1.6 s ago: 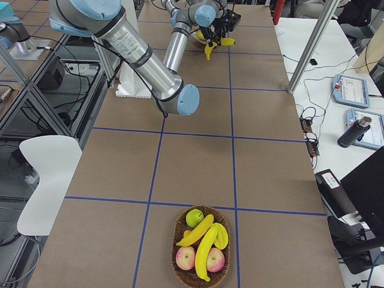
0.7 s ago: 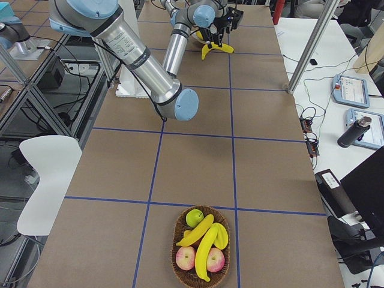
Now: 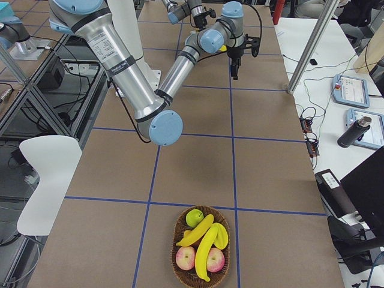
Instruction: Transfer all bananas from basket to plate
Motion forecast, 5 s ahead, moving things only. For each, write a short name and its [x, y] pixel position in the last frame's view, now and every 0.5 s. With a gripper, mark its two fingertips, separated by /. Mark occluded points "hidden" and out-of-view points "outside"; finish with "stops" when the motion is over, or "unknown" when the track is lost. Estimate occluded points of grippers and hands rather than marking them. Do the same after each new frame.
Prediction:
curved yellow banana: [215, 46] [213, 37] [212, 27] [212, 18] [213, 15] [212, 18] [211, 21] [210, 22] [208, 23] [208, 26] [208, 33]
robot's left gripper: [209, 47]/[208, 47] [206, 39]/[206, 40] [207, 27]/[207, 28] [209, 18]/[210, 19] [211, 16]/[212, 17] [211, 18]/[212, 19] [207, 23]/[208, 25] [205, 24]/[206, 25] [205, 24]/[205, 25] [205, 23]/[205, 25] [206, 21]/[206, 24]
robot's right gripper: [238, 66]/[236, 78] [242, 92]/[244, 106] [242, 108]/[247, 123] stops

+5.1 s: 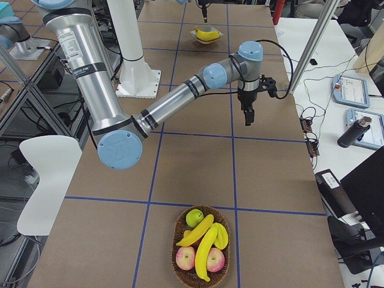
robot's right gripper: [244, 111]/[248, 125] [241, 122]/[247, 137] [227, 149]/[236, 166] [211, 181]/[219, 200] [199, 206]/[207, 227] [191, 215]/[199, 236] [196, 222]/[206, 240] [190, 224]/[199, 242] [189, 227]/[196, 243] [192, 230]/[196, 240] [196, 227]/[201, 237]

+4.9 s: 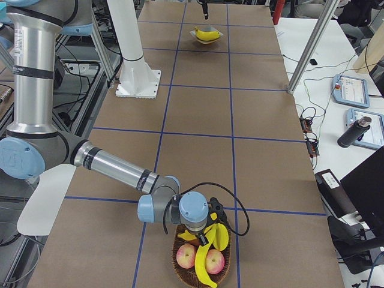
short golden banana: [199, 229] [214, 216] [227, 201] [236, 162] [245, 123] [243, 93] [235, 68] [228, 54] [221, 46] [219, 42] [218, 39]
robot's left gripper: [207, 18]/[207, 20] [207, 18]/[207, 20] [208, 18]/[207, 20] [214, 20]/[212, 21] [218, 25]/[216, 24] [217, 28]/[219, 24] [219, 33]/[223, 26] [220, 36]/[225, 29] [221, 39]/[226, 32] [221, 40]/[226, 34] [221, 42]/[225, 36]
robot's right gripper: [195, 228]/[200, 237] [204, 222]/[209, 232] [222, 202]/[227, 212] [242, 165]/[249, 173] [243, 121]/[248, 128] [240, 91]/[243, 99] [232, 66]/[233, 73] [218, 55]/[220, 62] [212, 48]/[214, 54] [209, 44]/[210, 50] [208, 42]/[209, 49]

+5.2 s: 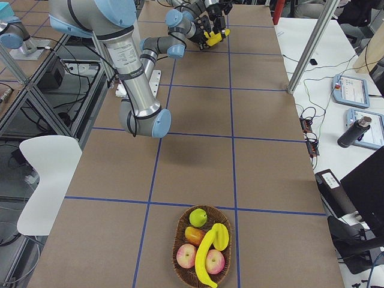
short golden banana: [217, 38] [217, 38] [217, 38] [211, 36] [207, 35] [207, 34] [207, 33] [207, 34] [208, 35] stops
robot's left gripper: [222, 42]/[225, 39] [222, 41]/[224, 39] [222, 41]/[224, 39] [221, 40]/[223, 37] [218, 35]/[220, 33] [214, 34]/[216, 33] [215, 32]/[218, 33] [215, 30]/[217, 32] [213, 32]/[216, 35] [212, 30]/[216, 36] [210, 27]/[213, 32]
robot's right gripper: [208, 42]/[209, 48] [206, 38]/[209, 48] [206, 36]/[210, 49] [221, 48]/[225, 62] [239, 75]/[245, 89] [245, 103]/[253, 117] [247, 113]/[257, 128] [247, 114]/[257, 128] [247, 115]/[257, 129] [247, 115]/[257, 130] [247, 128]/[258, 143]

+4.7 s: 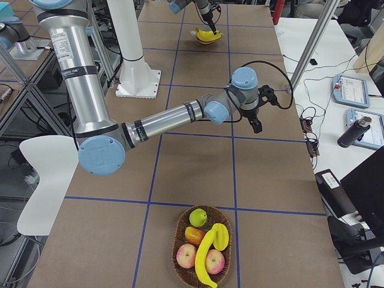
long yellow banana: [203, 257] [203, 257] [203, 257] [203, 257] [203, 257] [203, 257] [203, 257] [203, 257] [203, 257] [209, 252] [220, 240]
robot's right gripper: [247, 116]/[257, 131] [246, 139]/[258, 155] [234, 181]/[249, 198] [210, 214]/[228, 229] [196, 233]/[214, 248] [196, 241]/[213, 257] [197, 240]/[213, 256] [198, 237]/[212, 253] [198, 236]/[212, 251] [203, 238]/[210, 246] [213, 230]/[221, 237]

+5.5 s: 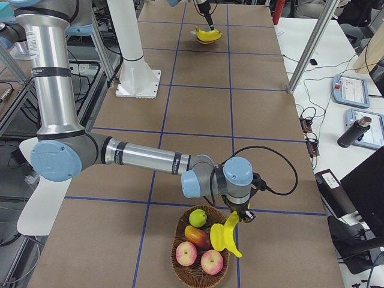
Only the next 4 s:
long yellow banana: [231, 229] [235, 183] [239, 137] [240, 98] [233, 80] [226, 61] [220, 46] [216, 42] [214, 40]
robot's left gripper: [211, 26]/[213, 31] [210, 26]/[212, 31] [212, 27]/[213, 31] [213, 31]/[213, 33] [209, 36]/[208, 33] [209, 38]/[207, 33] stops
robot's right gripper: [232, 214]/[239, 221] [255, 179]/[260, 187] [255, 128]/[259, 135] [248, 89]/[248, 96] [242, 65]/[240, 72] [235, 51]/[232, 58] [229, 40]/[226, 46] [226, 37]/[223, 44] [223, 35]/[220, 42]

